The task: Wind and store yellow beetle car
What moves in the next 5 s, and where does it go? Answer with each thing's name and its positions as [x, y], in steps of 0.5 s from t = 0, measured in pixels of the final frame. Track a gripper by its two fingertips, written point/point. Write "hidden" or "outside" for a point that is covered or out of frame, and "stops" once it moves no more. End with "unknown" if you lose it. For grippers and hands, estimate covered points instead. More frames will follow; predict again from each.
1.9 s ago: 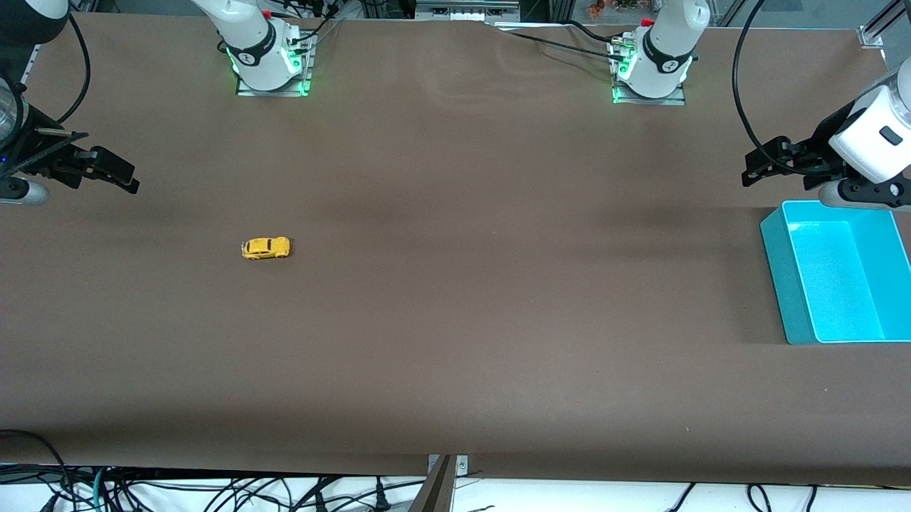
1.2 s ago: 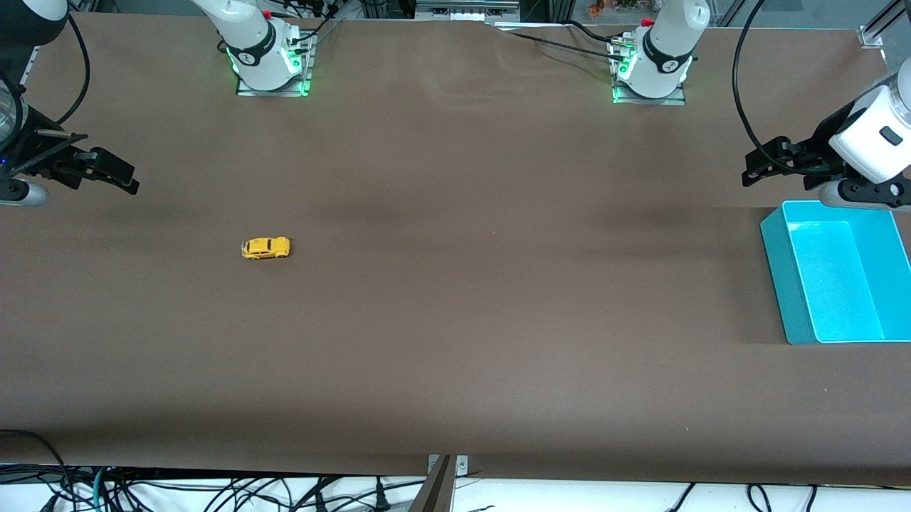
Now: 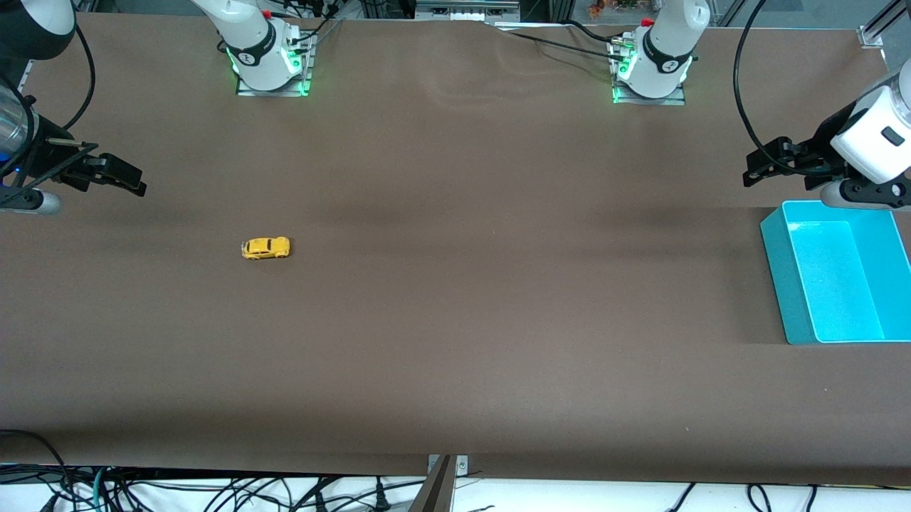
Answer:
robot's right gripper: [89, 186]/[141, 191] [94, 187]/[145, 191] [95, 188]/[146, 190] [113, 195]/[164, 188] [168, 225]/[205, 197] [215, 255]/[233, 218] [251, 268]/[257, 233] [258, 265]/[260, 232] [263, 264]/[264, 239] stops

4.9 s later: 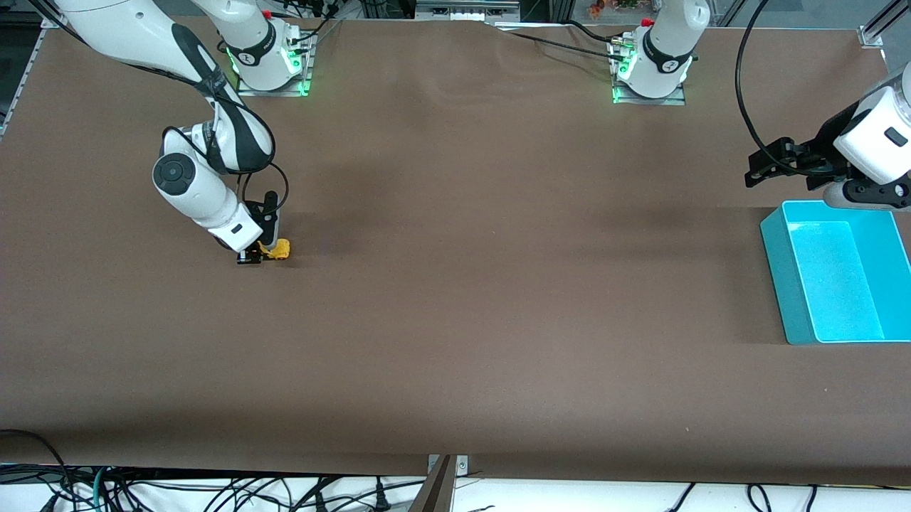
yellow beetle toy car: [266, 249] [264, 248] [240, 246] [217, 244] [195, 242] [191, 242] [191, 240] [206, 235] [244, 242] [390, 278] [566, 320]
robot's right gripper: [264, 258]/[265, 242] [262, 256]/[264, 240] [237, 256]/[239, 240] [203, 253]/[206, 237] [188, 250]/[191, 234] [187, 250]/[189, 234] [186, 250]/[189, 234] [187, 242]/[191, 210] [174, 248]/[179, 213] [152, 268]/[162, 232] [137, 277]/[158, 239]

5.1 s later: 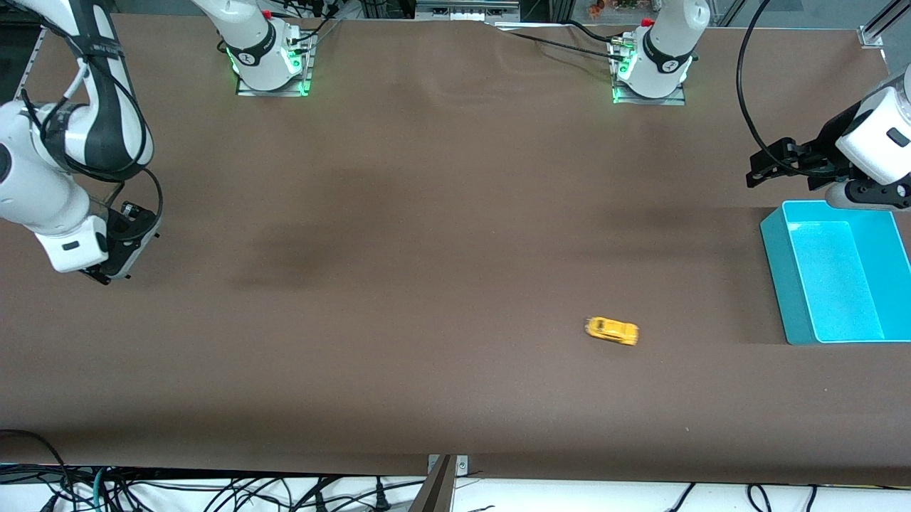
yellow beetle toy car: [612, 331] [697, 351] [758, 364] stops
robot's left gripper: [751, 180]/[807, 184] [748, 186]/[804, 189] [726, 217]/[778, 227] [729, 254]/[761, 293] [740, 291]/[751, 334] [758, 317]/[763, 358] [753, 324]/[759, 363] [754, 329]/[761, 367] [754, 333]/[762, 372] [751, 336]/[758, 374] [753, 351]/[757, 369]
robot's right gripper: [127, 274]/[153, 237] [114, 251]/[157, 223] [95, 223]/[147, 216] [65, 192]/[116, 201] [62, 186]/[111, 197] [52, 177]/[102, 189] [67, 173]/[119, 181] stops

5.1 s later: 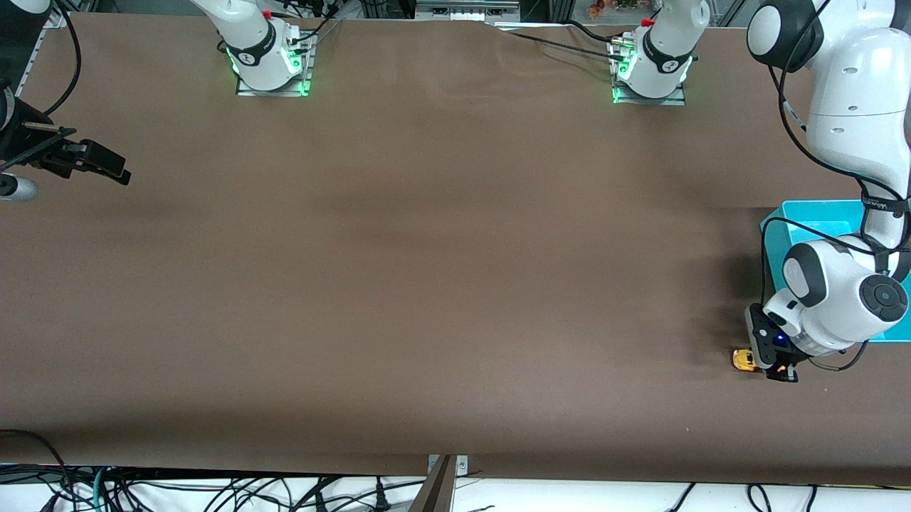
yellow beetle toy car: [759, 361] [765, 354] [812, 312] [856, 276] [843, 262] [824, 258] stops
robot's left gripper: [754, 351]/[758, 369] [757, 345]/[761, 364] [797, 301]/[800, 322] [866, 266]/[867, 286] [841, 254]/[842, 272] [822, 250]/[824, 268] [818, 239]/[824, 271] [824, 209]/[840, 250] [778, 193]/[818, 225] [757, 191]/[810, 203] [743, 208]/[800, 223]

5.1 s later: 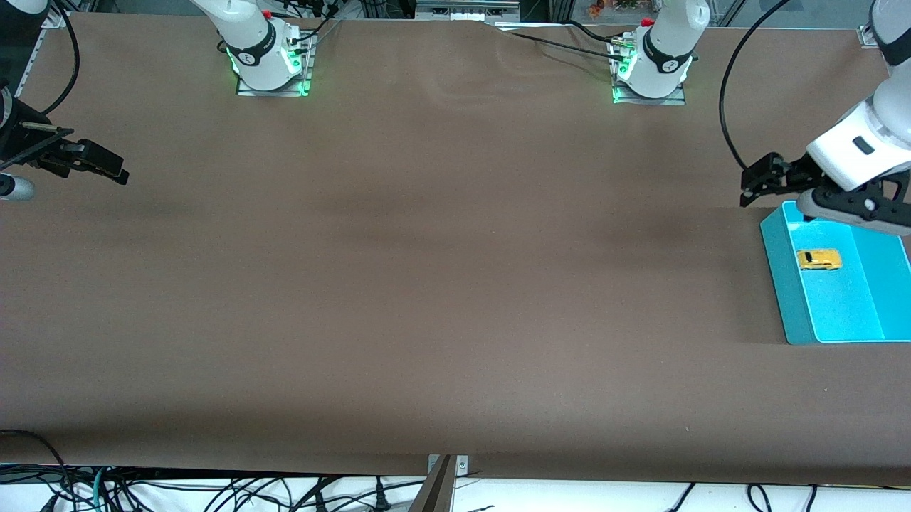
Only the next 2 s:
robot's left gripper: [745, 202]/[802, 216] [760, 174]/[818, 179] stops

